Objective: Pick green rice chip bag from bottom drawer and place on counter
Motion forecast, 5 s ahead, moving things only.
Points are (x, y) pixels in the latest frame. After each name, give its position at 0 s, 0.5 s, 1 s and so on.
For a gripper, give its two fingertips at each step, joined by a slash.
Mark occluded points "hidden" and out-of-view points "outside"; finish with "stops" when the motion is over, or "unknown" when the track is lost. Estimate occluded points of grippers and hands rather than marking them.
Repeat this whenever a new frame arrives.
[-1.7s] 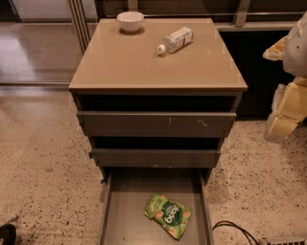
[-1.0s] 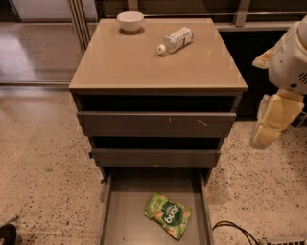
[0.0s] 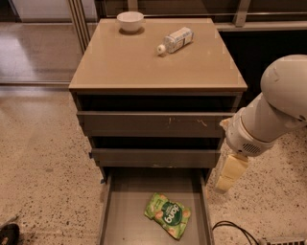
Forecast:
robot gripper with yellow fingers: (219, 191)/(220, 124) (219, 192)/(220, 124) (213, 201)/(216, 135) (203, 215)/(209, 153) (193, 234)/(202, 176) (187, 241)/(200, 186) (183, 240)/(197, 190) (180, 237)/(197, 195) (178, 236)/(196, 200) (176, 236)/(193, 203) (172, 236)/(188, 204)

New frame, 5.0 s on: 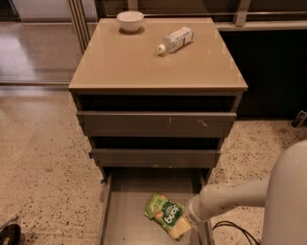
robot gripper with yellow fingers: (172, 236)/(188, 204) (168, 237)/(184, 206) (163, 237)/(179, 207) (159, 234)/(175, 207) (157, 222)/(176, 200) (155, 222)/(174, 200) (155, 220)/(174, 200) (156, 219)/(174, 199) (157, 219)/(174, 200) (158, 221)/(174, 202) (157, 223)/(173, 204)

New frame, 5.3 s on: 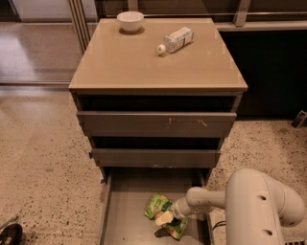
green rice chip bag: (168, 215) (168, 215) (168, 215) (168, 215) (162, 217) (157, 219) (156, 219) (155, 217) (156, 210) (155, 206) (153, 199)
robot gripper with yellow fingers: (156, 223)/(173, 204) (154, 222)/(171, 203) (152, 222)/(169, 203) (152, 223)/(167, 205) (155, 222)/(165, 209) (157, 220)/(162, 213) (157, 220)/(160, 216) (159, 215)/(162, 212) (160, 205)/(163, 202) (159, 200)/(162, 197) (158, 193)/(160, 190)

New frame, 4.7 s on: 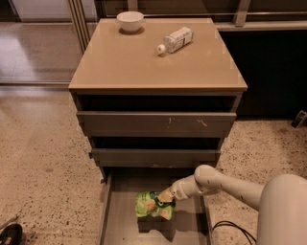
green rice chip bag: (155, 205) (153, 197) (151, 189) (150, 184) (149, 180) (144, 165) (143, 151) (142, 135) (144, 107) (148, 80) (154, 61)
robot gripper with yellow fingers: (159, 199)/(161, 196) (157, 189)/(159, 187) (155, 180)/(157, 178) (154, 176)/(156, 173) (153, 172)/(155, 169) (149, 156)/(151, 153) (148, 141)/(150, 138) (147, 123)/(149, 121) (149, 94)/(152, 92) (154, 66)/(157, 63) (160, 48)/(163, 45)

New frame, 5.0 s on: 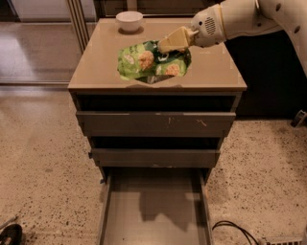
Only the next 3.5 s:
green rice chip bag: (154, 61) (157, 58) (161, 60) (165, 65) (166, 67) stops
robot gripper with yellow fingers: (160, 48)/(163, 45) (163, 46)/(165, 44) (166, 48)/(169, 46) (170, 53)/(172, 51) (171, 55)/(174, 52) (171, 55)/(174, 52) (171, 55)/(174, 52) (162, 54)/(183, 54)

